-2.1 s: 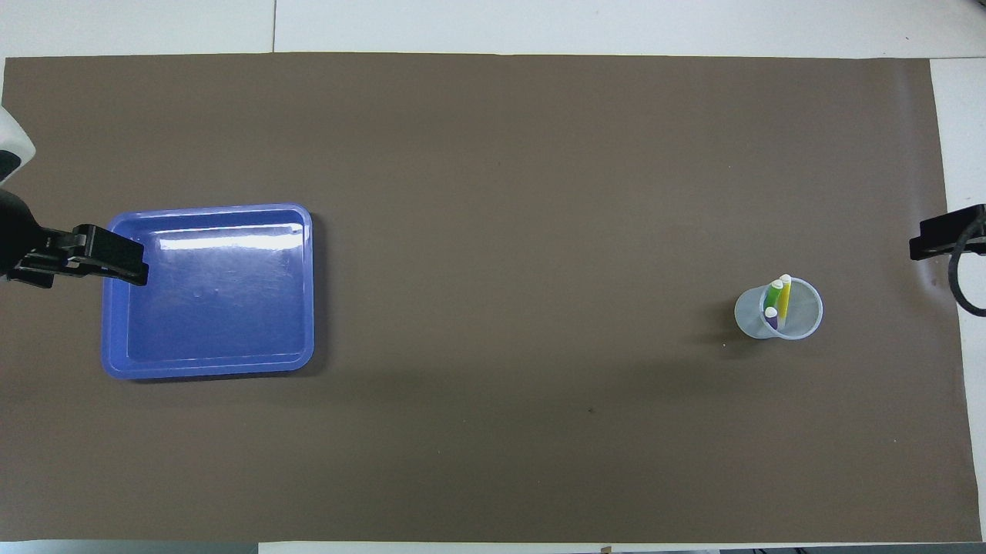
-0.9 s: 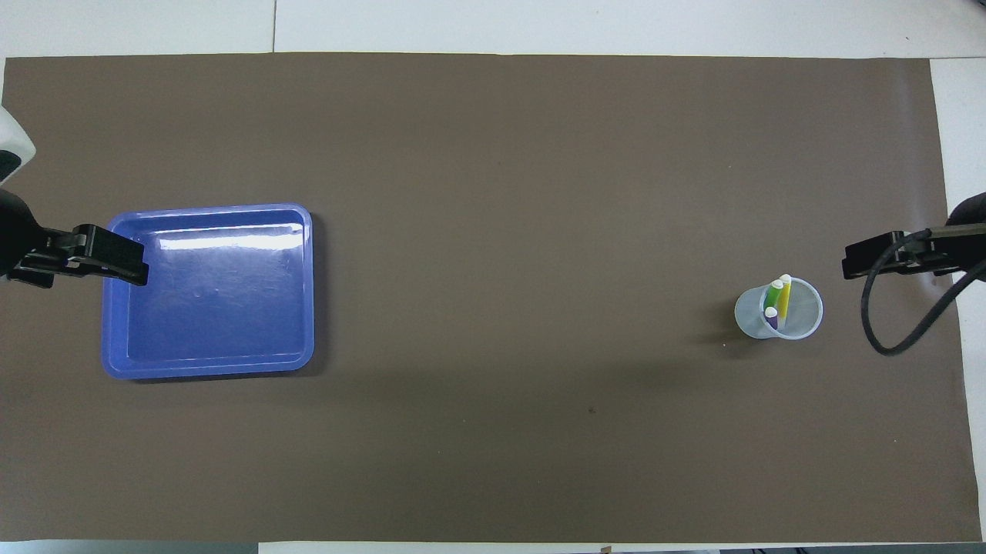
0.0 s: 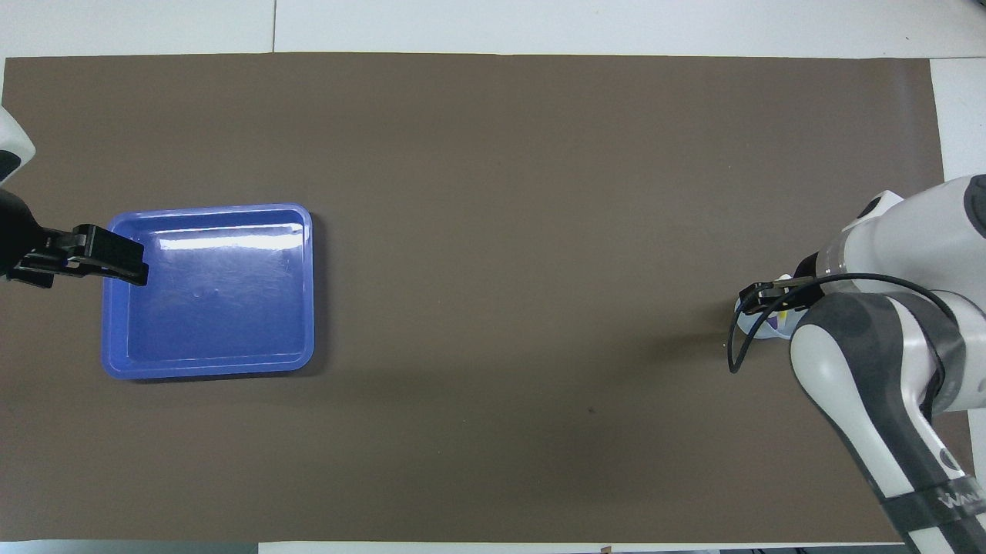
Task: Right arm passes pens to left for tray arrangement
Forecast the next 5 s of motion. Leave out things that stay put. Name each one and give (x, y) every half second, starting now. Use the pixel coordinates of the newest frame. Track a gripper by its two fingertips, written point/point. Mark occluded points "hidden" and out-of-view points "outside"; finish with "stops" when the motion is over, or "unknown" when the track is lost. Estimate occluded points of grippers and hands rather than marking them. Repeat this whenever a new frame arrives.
purple pen: (772, 320) (772, 320) (772, 320) (772, 320) (772, 320) (772, 320) (774, 320) (780, 319) (787, 315) (732, 283) (669, 254)
robot's left gripper: (137, 274)/(48, 277) (137, 274)/(48, 277) (137, 274)/(48, 277) (137, 274)/(48, 277) (137, 274)/(48, 277) (137, 274)/(48, 277) (138, 274)/(48, 277) (138, 274)/(48, 277) (137, 274)/(48, 277) (142, 273)/(52, 281) (208, 265)/(131, 304)
robot's right gripper: (790, 307)/(745, 311) (789, 311)/(749, 316) (783, 312)/(747, 317) (782, 313)/(749, 319) (778, 314)/(753, 319) (780, 313)/(755, 318) (784, 313)/(763, 316) (784, 307)/(771, 309) (818, 305)/(805, 308) (837, 272)/(822, 275) (709, 233)/(697, 227)

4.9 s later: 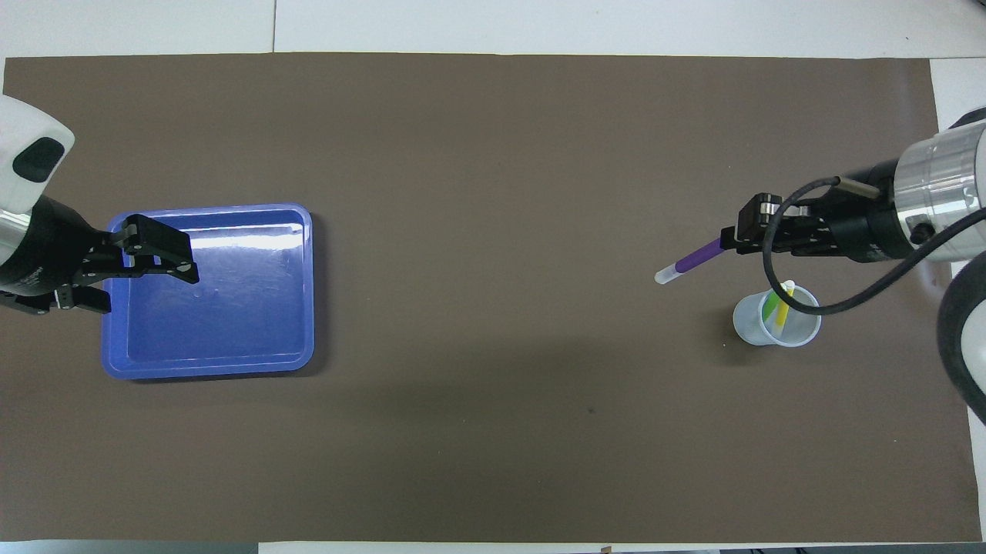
purple pen: (693, 260) (607, 238) (489, 230) (474, 236) (464, 245) (460, 251) (461, 249) (461, 248) (461, 252) (459, 250) (442, 241)
robot's left gripper: (182, 274)/(98, 299) (273, 227)/(224, 299) (344, 199)/(340, 289) (375, 182)/(388, 263) (440, 213)/(447, 295) (448, 214)/(456, 290) (452, 221)/(459, 289) (458, 236)/(462, 279) (457, 245)/(458, 260) (457, 243)/(458, 258) (445, 234)/(446, 249)
robot's right gripper: (743, 246)/(729, 243) (629, 224)/(618, 213) (526, 230)/(517, 216) (506, 244)/(497, 229) (493, 254)/(484, 240) (493, 254)/(483, 240) (494, 253)/(485, 239) (495, 252)/(486, 238) (495, 254)/(486, 240) (507, 257)/(487, 225) (594, 259)/(539, 210)

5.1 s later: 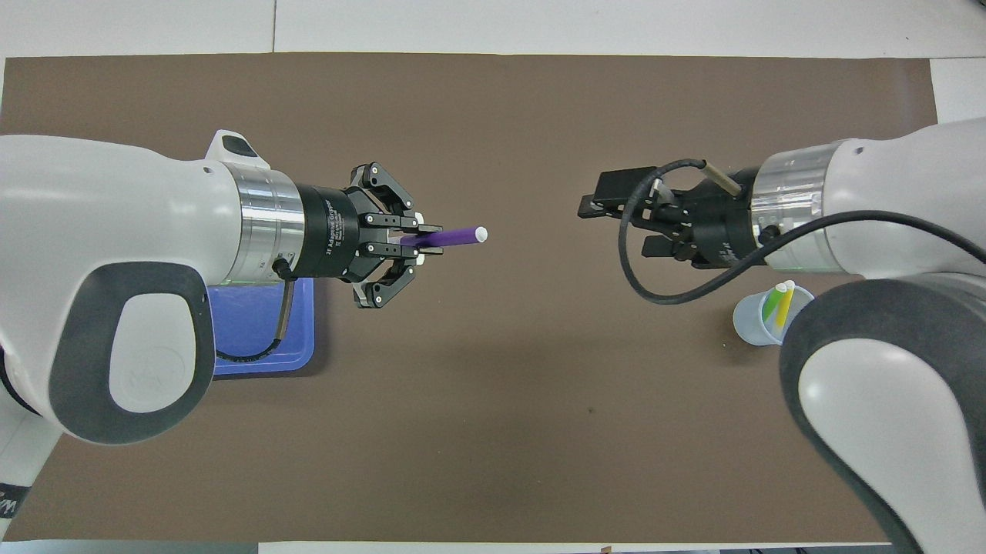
purple pen: (437, 239) (345, 271) (273, 298) (248, 300) (252, 301) stops
robot's left gripper: (434, 231)/(435, 246) (347, 261)/(341, 272) (263, 287)/(253, 292) (256, 289)/(246, 290) (258, 290)/(248, 291) (261, 298)/(251, 299) (275, 294)/(232, 299) (275, 293)/(231, 298) (267, 271)/(217, 283) (271, 231)/(212, 272) (304, 233)/(257, 303)
robot's right gripper: (644, 246)/(586, 210) (732, 237)/(675, 265) (752, 231)/(736, 294) (782, 246)/(797, 306) (769, 261)/(786, 308) (771, 269)/(786, 311) (771, 275)/(785, 314) stops

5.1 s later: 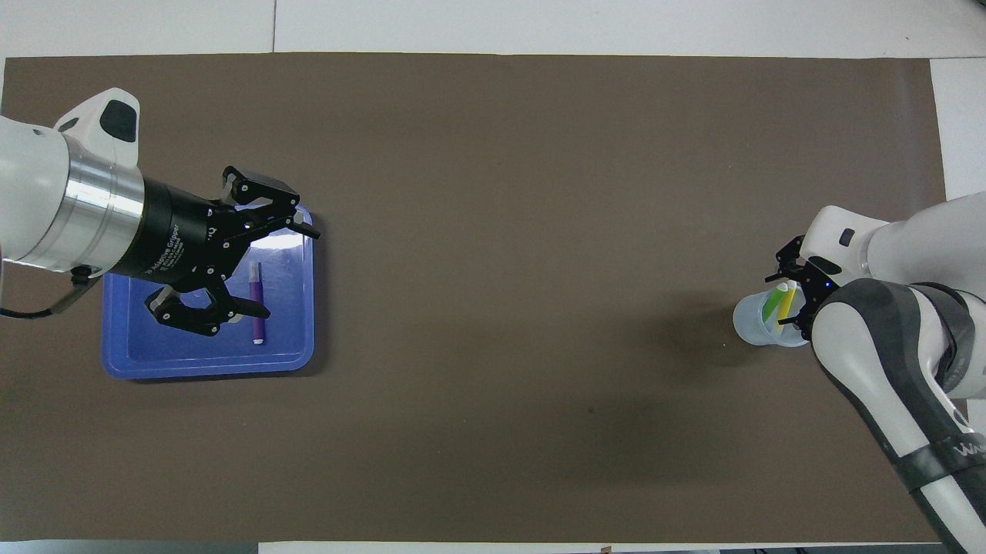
robot's left gripper: (308, 233)/(263, 305) (322, 232)/(284, 311) (320, 225)/(285, 306) (320, 223)/(286, 304) (320, 221)/(287, 302) (320, 221)/(287, 301) (319, 217)/(288, 299) (318, 215)/(289, 297) stops
robot's right gripper: (773, 281)/(785, 320) (772, 283)/(783, 318) (774, 283)/(785, 318) (778, 294)/(784, 311) (787, 291)/(793, 309) (788, 271)/(807, 328) (795, 270)/(793, 330) (809, 284)/(762, 311) (807, 302)/(764, 301) (804, 300)/(767, 300) (809, 299)/(774, 298)

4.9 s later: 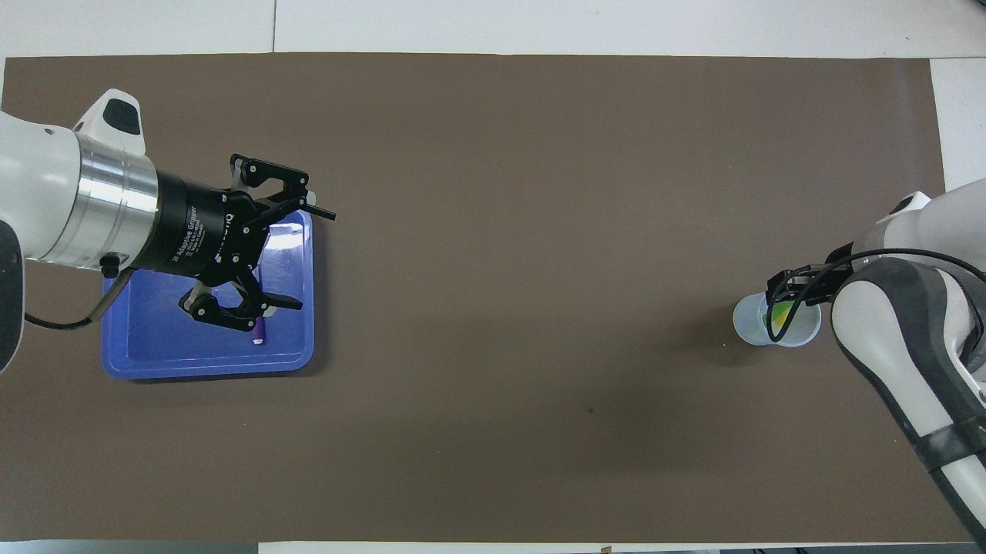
green pen: (781, 309) (781, 309) (786, 309) (806, 302) (735, 280) (593, 253) (525, 257) (461, 266) stops
robot's left gripper: (325, 216)/(296, 297) (325, 214)/(296, 295) (325, 213)/(296, 295) (325, 212)/(297, 293) (326, 210)/(301, 293) (324, 205)/(300, 288) (320, 203)/(308, 289) (356, 216)/(366, 298) (383, 228)/(401, 307) (422, 238)/(442, 314) (434, 235)/(458, 308)
robot's right gripper: (809, 299)/(773, 298) (800, 300)/(776, 299) (794, 300)/(783, 299) (834, 289)/(822, 289) (793, 245)/(780, 246) (627, 234)/(614, 229) (525, 241)/(514, 233) (486, 263)/(476, 253) stops

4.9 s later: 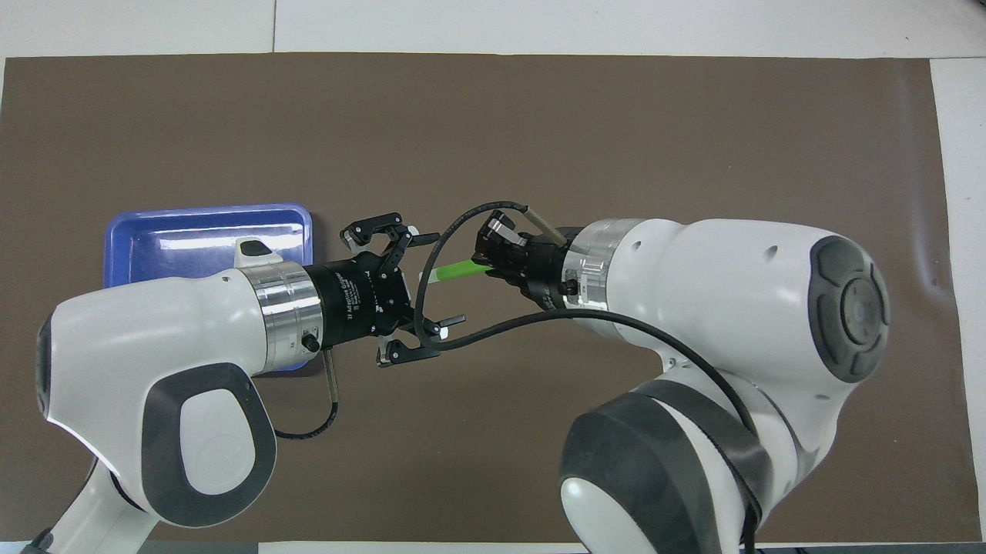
green pen: (464, 269) (465, 269) (465, 263) (464, 265) (461, 267) (458, 265) (437, 259) (367, 266) (269, 299) (191, 303) (194, 302)
robot's left gripper: (432, 235)/(456, 309) (446, 237)/(469, 305) (452, 244)/(470, 297) (456, 249)/(470, 291) (459, 259)/(463, 273) (457, 257)/(461, 271) (448, 252)/(452, 266) (367, 249)/(366, 262) (271, 277)/(263, 286) (197, 288)/(187, 290) (203, 286)/(193, 288)
robot's right gripper: (491, 266)/(481, 256) (492, 265)/(482, 256) (492, 261)/(482, 251) (492, 260)/(482, 251) (494, 261)/(485, 252) (500, 263)/(483, 247) (598, 283)/(535, 252) (805, 257)/(747, 273) (813, 278)/(772, 297) (804, 275)/(769, 291) (796, 280)/(766, 293)

